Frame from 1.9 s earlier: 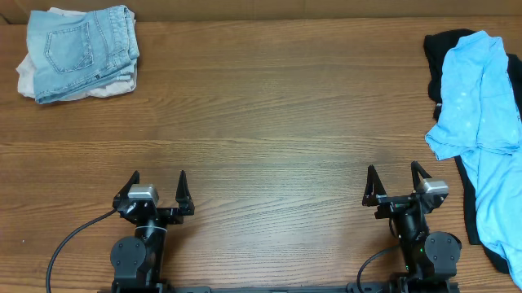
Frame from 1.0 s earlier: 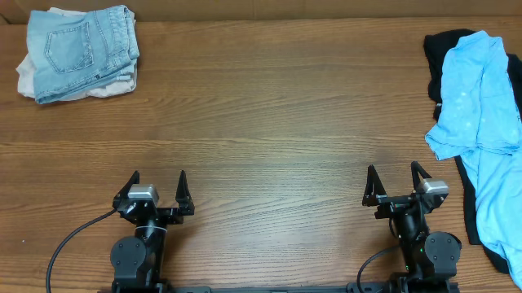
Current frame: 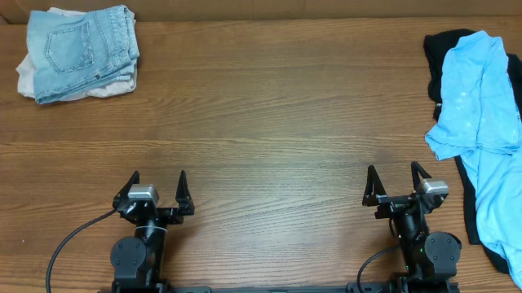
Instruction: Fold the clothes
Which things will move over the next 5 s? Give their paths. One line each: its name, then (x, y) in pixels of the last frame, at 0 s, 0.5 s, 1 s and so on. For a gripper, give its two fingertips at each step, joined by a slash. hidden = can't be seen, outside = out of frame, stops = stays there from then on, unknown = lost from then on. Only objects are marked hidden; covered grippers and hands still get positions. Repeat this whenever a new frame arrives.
robot's right gripper: (371, 168)/(413, 163) (371, 168)/(413, 163) (371, 168)/(413, 163) (361, 173)/(401, 162) (333, 211)/(363, 172) (327, 232)/(352, 185) (358, 193)/(400, 161) (427, 133)/(481, 130) (445, 36)/(497, 48) (447, 76)/(488, 86) (429, 106)/(460, 112)

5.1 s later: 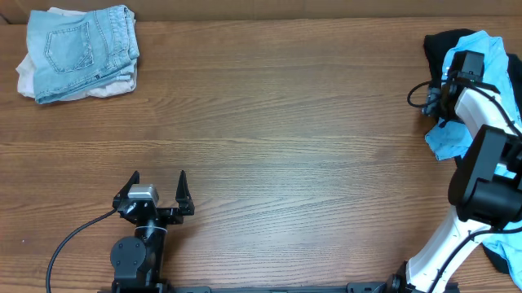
light blue T-shirt: (487, 140) (487, 140) (487, 140) (487, 140) (487, 140) (491, 129) (495, 116) (326, 106) (232, 107) stops
robot's right gripper: (433, 108)/(460, 114) (448, 112)/(465, 116) (447, 106)/(466, 110) (445, 105)/(465, 110) (446, 103)/(463, 107) (457, 101)/(457, 101) (495, 33)/(495, 34) (261, 34)/(261, 34) (197, 88)/(229, 70) (322, 78)/(366, 77) (379, 86)/(410, 112)

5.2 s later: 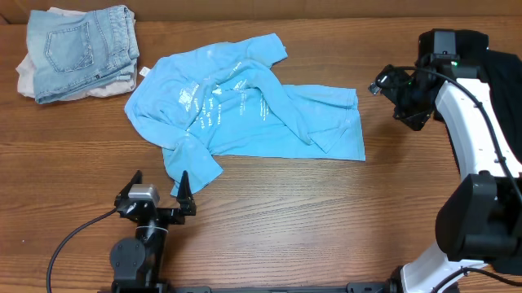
robot's left gripper: (141, 172)/(184, 172) (163, 166)/(198, 174) (139, 167)/(182, 158) (158, 182)/(196, 171) (162, 197)/(198, 186) (192, 156)/(231, 160) (186, 170)/(222, 178) (191, 179)/(226, 188) (195, 181)/(226, 189) (200, 183)/(217, 188) (204, 185)/(205, 185)
robot's right gripper: (371, 91)/(400, 116) (361, 88)/(389, 114) (359, 91)/(387, 117) (359, 92)/(387, 118) (359, 91)/(387, 117) (359, 89)/(387, 114) (359, 90)/(387, 116) (360, 91)/(388, 117) (359, 93)/(388, 119) (359, 95)/(388, 121) (365, 105)/(396, 130)

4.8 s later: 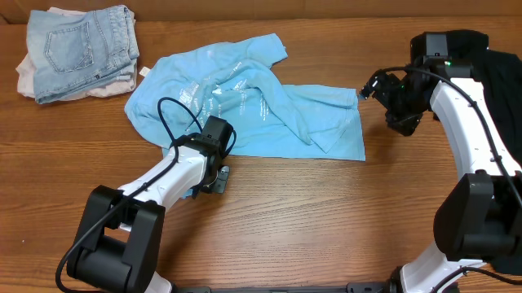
light blue T-shirt: (232, 107) (232, 107) (232, 107) (232, 107) (233, 109) (239, 108) (254, 106) (269, 112) (278, 103) (269, 73) (254, 54)
robot's left gripper: (205, 185)/(205, 185) (202, 187)/(202, 187) (203, 182)/(204, 182) (204, 182)/(204, 182) (204, 182)/(204, 182) (204, 170)/(204, 170) (147, 81)/(148, 81) (70, 62)/(70, 62) outside outside (156, 37)/(156, 37)
robot's right gripper: (360, 97)/(388, 123) (367, 115)/(398, 139) (354, 144)/(377, 165) (354, 152)/(374, 170) (353, 158)/(359, 163) (376, 140)/(376, 140) (421, 48)/(421, 48) outside outside outside (453, 11)/(453, 12)

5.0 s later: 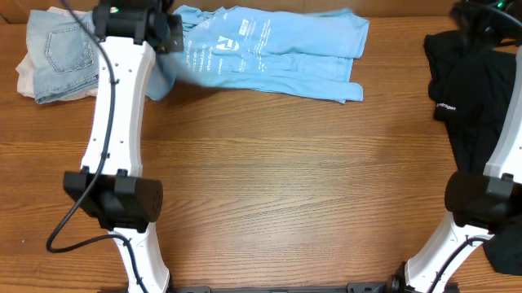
light blue T-shirt: (254, 54) (243, 62) stops
robot's left gripper: (156, 37)/(156, 37) (138, 59)/(185, 58) (150, 95)/(195, 92) (172, 128)/(208, 119) (176, 133)/(207, 120) (172, 125)/(199, 113) (175, 126)/(203, 116) (183, 124)/(191, 121) (177, 112)/(178, 112) stops
robot's right gripper: (453, 11)/(453, 12) (390, 32)/(425, 58) (368, 60)/(402, 79) (373, 52)/(407, 71) (374, 52)/(408, 71) (375, 53)/(409, 71) (375, 53)/(410, 71) (375, 53)/(410, 71) (373, 59)/(407, 77) (354, 86)/(381, 102) (354, 94)/(372, 105)

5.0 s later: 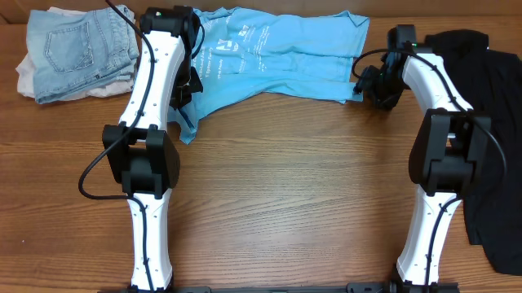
light blue T-shirt: (243, 62) (243, 62) (245, 63) (254, 61) (263, 66) (269, 78) (277, 91) (288, 104) (291, 105) (288, 100) (287, 101)
robot's left gripper: (176, 109)/(176, 108) (176, 109)/(176, 108) (176, 108)/(176, 108) (161, 83)/(161, 82) (139, 72)/(140, 72) (138, 118)/(138, 118) (146, 156)/(146, 156) (155, 157)/(155, 157) (159, 135)/(160, 135) (163, 109)/(163, 109) (158, 90)/(159, 90)
robot's right gripper: (354, 94)/(372, 105) (345, 97)/(357, 102) (359, 102)/(359, 102) (390, 71)/(390, 71) (399, 58)/(399, 58) (413, 71)/(413, 71) (423, 122)/(424, 122) (448, 144)/(449, 144) (446, 128)/(448, 129) (442, 106)/(445, 108) (433, 111)/(436, 114)

